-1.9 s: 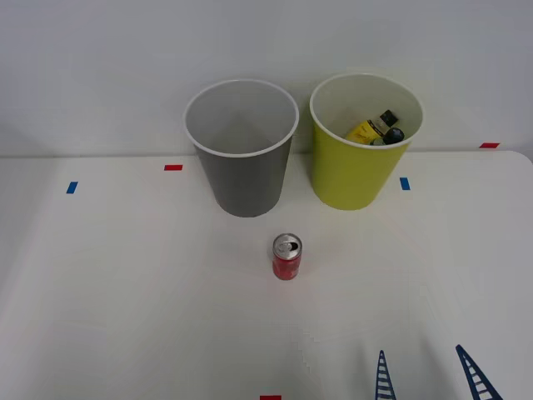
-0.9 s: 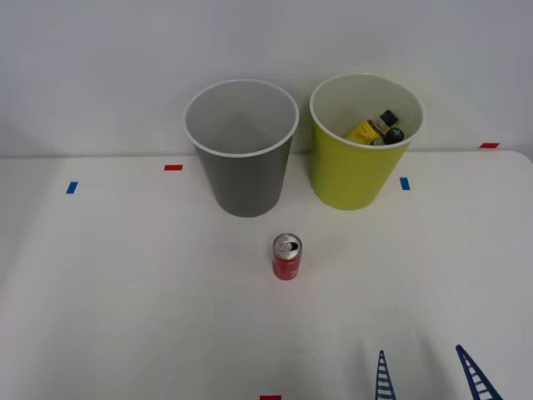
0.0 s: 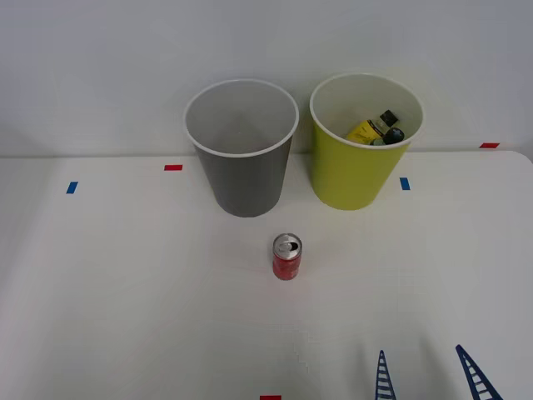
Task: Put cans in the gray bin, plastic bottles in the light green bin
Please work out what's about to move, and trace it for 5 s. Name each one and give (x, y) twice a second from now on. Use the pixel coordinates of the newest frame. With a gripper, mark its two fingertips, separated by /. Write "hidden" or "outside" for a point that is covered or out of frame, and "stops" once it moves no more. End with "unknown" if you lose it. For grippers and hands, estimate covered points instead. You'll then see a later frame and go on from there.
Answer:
robot's right gripper: (385, 355)/(456, 350) (385, 355)/(456, 350) (385, 355)/(456, 350) (385, 355)/(456, 350) (385, 355)/(456, 350) (385, 355)/(456, 350) (380, 367)/(452, 357) (358, 373)/(425, 349) (339, 348)/(400, 323) (306, 311)/(360, 284) (290, 291)/(341, 266)

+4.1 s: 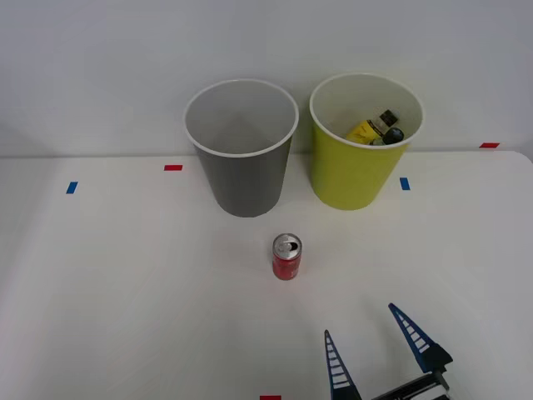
red soda can: (286, 257) (286, 257) (286, 257) (286, 257) (286, 257) (286, 257) (286, 257) (287, 257) (290, 256) (305, 267) (317, 249)
robot's right gripper: (332, 337)/(391, 312) (300, 303)/(353, 278) (286, 285)/(336, 261) (270, 261)/(318, 240) (261, 254)/(308, 232) (259, 254)/(306, 231) (260, 253)/(306, 230) (268, 248)/(294, 234) (282, 241)/(283, 241) (298, 250)/(300, 249) (309, 232)/(310, 231)

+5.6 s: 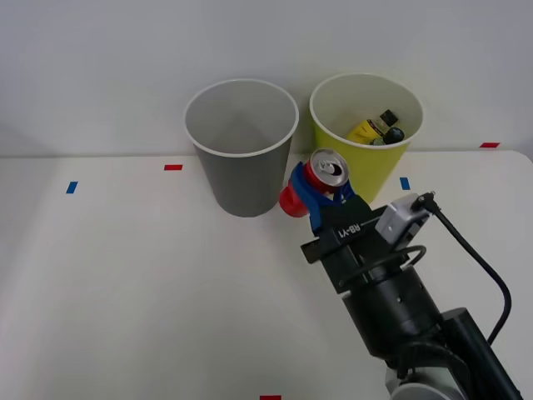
red soda can: (313, 183) (273, 102) (256, 81) (241, 64) (235, 90) (224, 149) hidden hidden hidden hidden hidden
robot's right gripper: (310, 162)/(311, 162) (268, 73)/(270, 73) (237, 38)/(239, 38) (232, 40)/(234, 40) (221, 38)/(252, 32) (208, 38)/(267, 28) (208, 38)/(268, 28) (222, 50)/(285, 41) (289, 115)/(355, 111) (346, 183)/(416, 181) (369, 247)/(438, 252)

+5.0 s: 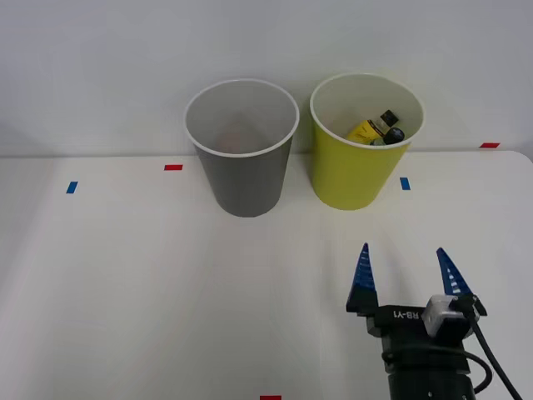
robot's right gripper: (369, 247)/(438, 252) (373, 276)/(439, 281) (377, 299)/(436, 308) (390, 335)/(453, 343) (396, 354)/(468, 367) (380, 360)/(447, 367) (373, 360)/(436, 360) (370, 362)/(436, 360) (372, 366)/(441, 363) stops

